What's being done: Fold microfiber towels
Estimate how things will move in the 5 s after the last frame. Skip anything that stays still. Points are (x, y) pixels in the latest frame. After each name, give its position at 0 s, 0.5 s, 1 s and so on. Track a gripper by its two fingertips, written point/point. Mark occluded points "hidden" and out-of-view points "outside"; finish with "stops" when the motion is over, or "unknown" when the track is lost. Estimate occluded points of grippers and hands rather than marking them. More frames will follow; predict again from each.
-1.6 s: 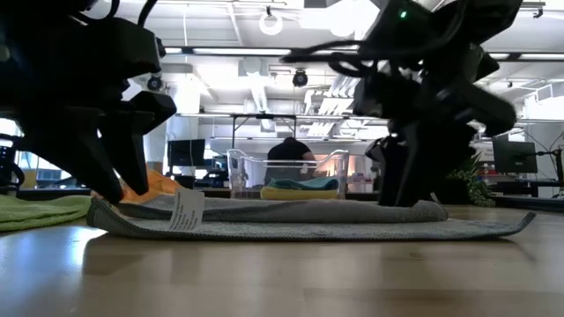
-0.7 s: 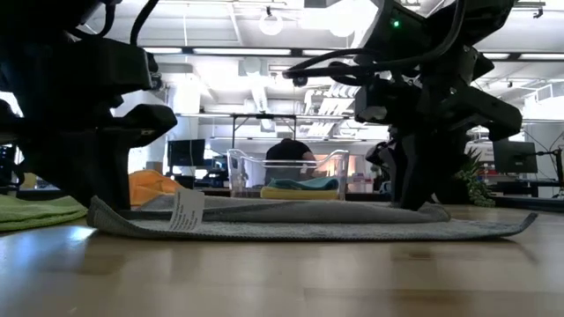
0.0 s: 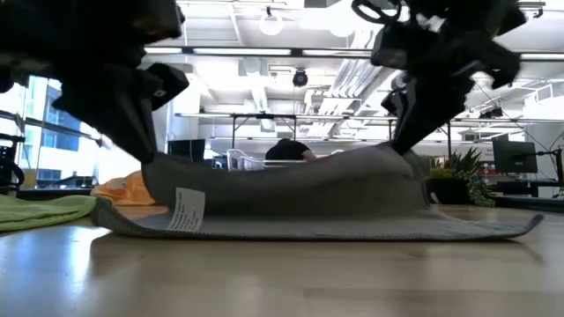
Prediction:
gray microfiber towel: (298, 203) (304, 207) (308, 212) (309, 212) (310, 212) (319, 192) (325, 194) (325, 193) (324, 190) (326, 194) (329, 201)
robot's left gripper: (150, 160)/(150, 160) (141, 134)/(141, 134) (143, 130)/(143, 130) (155, 128)/(155, 128) (158, 131)/(158, 131) (177, 134)/(177, 134) (226, 129)/(226, 129) (212, 131)/(212, 131) (167, 128)/(167, 128) (140, 165)/(140, 165) (123, 167)/(123, 167)
robot's right gripper: (396, 153)/(396, 153) (430, 145)/(429, 145) (479, 134)/(455, 144) (473, 179)/(447, 191) (473, 211)/(460, 214) (450, 155)/(450, 156) (401, 122)/(401, 122) (412, 109)/(412, 109) (449, 112)/(449, 112) (487, 148)/(487, 148) (523, 173)/(523, 173)

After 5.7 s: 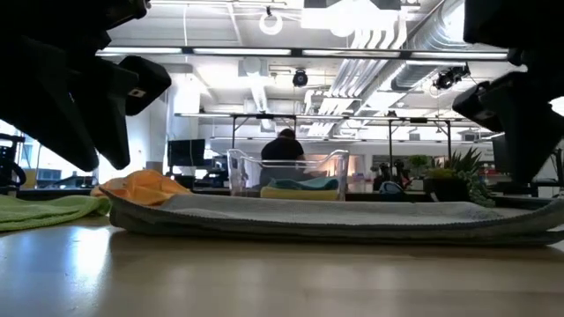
gray microfiber towel: (328, 221) (328, 221) (329, 220) (337, 218) (344, 216) (345, 216) (345, 216) (342, 214) (343, 214) (344, 214) (339, 213)
robot's left gripper: (121, 166)/(96, 169) (172, 160)/(171, 160) (231, 168)/(231, 168) (228, 186)/(228, 186) (226, 170)/(226, 170) (217, 168)/(217, 168) (232, 151)/(232, 151) (215, 182)/(215, 182) (216, 191)/(216, 191) (230, 223)/(230, 223) (246, 178)/(246, 178)
robot's right gripper: outside/(527, 181) (456, 167)/(455, 168) (423, 206)/(423, 206) (412, 218)/(412, 218) (407, 180)/(407, 180) (425, 158)/(425, 158) (464, 212)/(464, 212) (428, 210)/(428, 210) (404, 154)/(404, 154) (416, 124)/(416, 124) (433, 172)/(433, 172)

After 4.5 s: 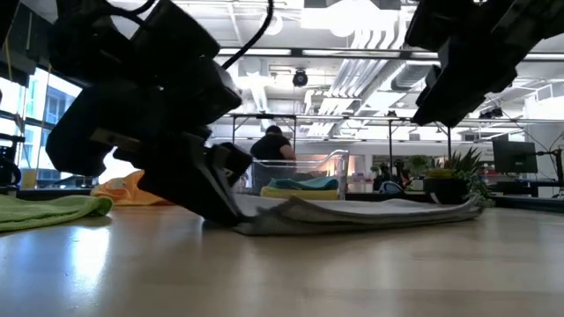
gray microfiber towel: (344, 214) (339, 213) (334, 212) (328, 212) (319, 213) (316, 217) (361, 222) (384, 222) (406, 223) (411, 223) (411, 221)
robot's left gripper: (234, 226)/(234, 226) (242, 169)/(242, 169) (231, 192)/(231, 192) (246, 216)/(246, 216) (216, 204)/(216, 204) (197, 157)/(197, 157) (221, 144)/(221, 144) (254, 115)/(249, 112) (316, 140)/(311, 142) (353, 171)/(356, 185) (343, 195)/(345, 203)
robot's right gripper: (417, 121)/(417, 121) (434, 176)/(434, 176) (426, 215)/(426, 215) (380, 198)/(380, 198) (377, 173)/(377, 173) (362, 167)/(362, 167) (415, 231)/(415, 231) (436, 141)/(436, 141) (462, 141)/(457, 144) (484, 124)/(459, 138) (481, 124)/(456, 138)

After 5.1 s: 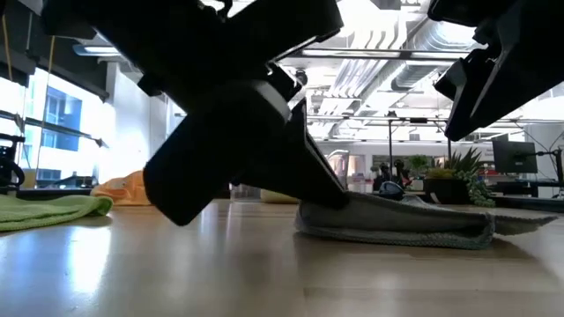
gray microfiber towel: (411, 221) (403, 204) (376, 199) (362, 205) (357, 221) (355, 221) (356, 215) (351, 210) (351, 210) (349, 207) (338, 199)
robot's left gripper: (344, 198)/(344, 200) (335, 183)/(335, 183) (300, 176)/(300, 176) (275, 202)/(281, 206) (224, 191)/(224, 194) (173, 172)/(172, 172) (187, 160)/(187, 160) (188, 150)/(188, 149) (250, 177)/(236, 189) (264, 215)/(261, 222) (261, 185)/(262, 185)
robot's right gripper: (479, 124)/(454, 137) (481, 109)/(453, 127) (534, 146)/(489, 157) (521, 141)/(478, 153) (517, 142)/(473, 152) (484, 235)/(445, 216) (426, 181)/(424, 181) (383, 150)/(382, 150) stops

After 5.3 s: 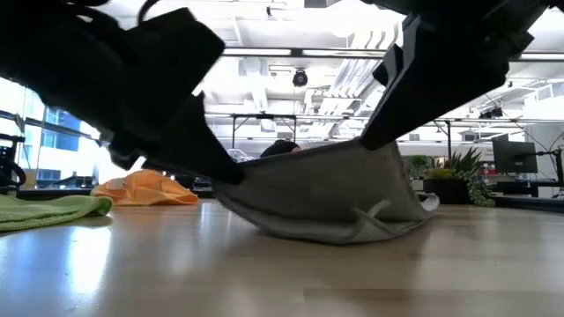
gray microfiber towel: (324, 195) (311, 206) (302, 215) (304, 220) (307, 225) (351, 229) (351, 229) (363, 220) (368, 216) stops
robot's left gripper: (242, 180)/(242, 180) (217, 198)/(217, 198) (215, 185)/(216, 185) (192, 206)/(191, 212) (143, 173)/(128, 174) (190, 174)/(189, 174) (241, 193)/(241, 193) (234, 197)/(234, 197) (259, 175)/(259, 175) (259, 169)/(259, 169) (256, 175)/(255, 175)
robot's right gripper: (374, 146)/(374, 146) (365, 175)/(356, 177) (354, 163)/(354, 163) (351, 209)/(351, 209) (400, 230)/(399, 230) (429, 162)/(429, 162) (383, 176)/(383, 176) (379, 211)/(379, 211) (366, 172)/(366, 172) (445, 162)/(424, 162) (443, 235)/(419, 219)

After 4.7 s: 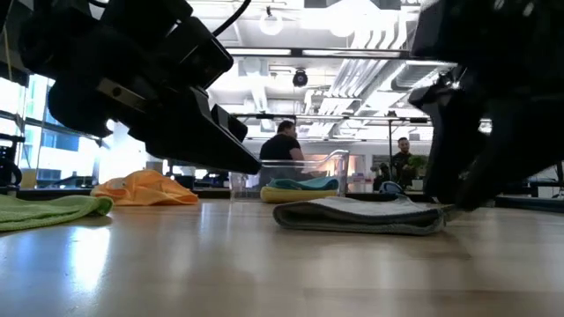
gray microfiber towel: (368, 216) (373, 216) (397, 185) (408, 166) (404, 168) (401, 169) (390, 166) (377, 163) (368, 166) (370, 190) (367, 200)
robot's left gripper: (257, 171)/(257, 171) (259, 174)/(259, 174) (302, 137)/(302, 137) (262, 169)/(243, 175) (320, 187)/(304, 219) (332, 194)/(333, 210) (313, 138)/(313, 139) (309, 49)/(309, 49) (316, 112)/(316, 112) (316, 153)/(316, 153) (309, 161)/(316, 157)
robot's right gripper: (458, 205)/(428, 193) (444, 240)/(433, 233) (449, 145)/(448, 145) (442, 93)/(442, 93) (426, 96)/(426, 96) (424, 95)/(424, 95) (493, 92)/(493, 92) (490, 60)/(490, 60) (424, 116)/(424, 116) (406, 162)/(406, 162) (404, 171)/(406, 169)

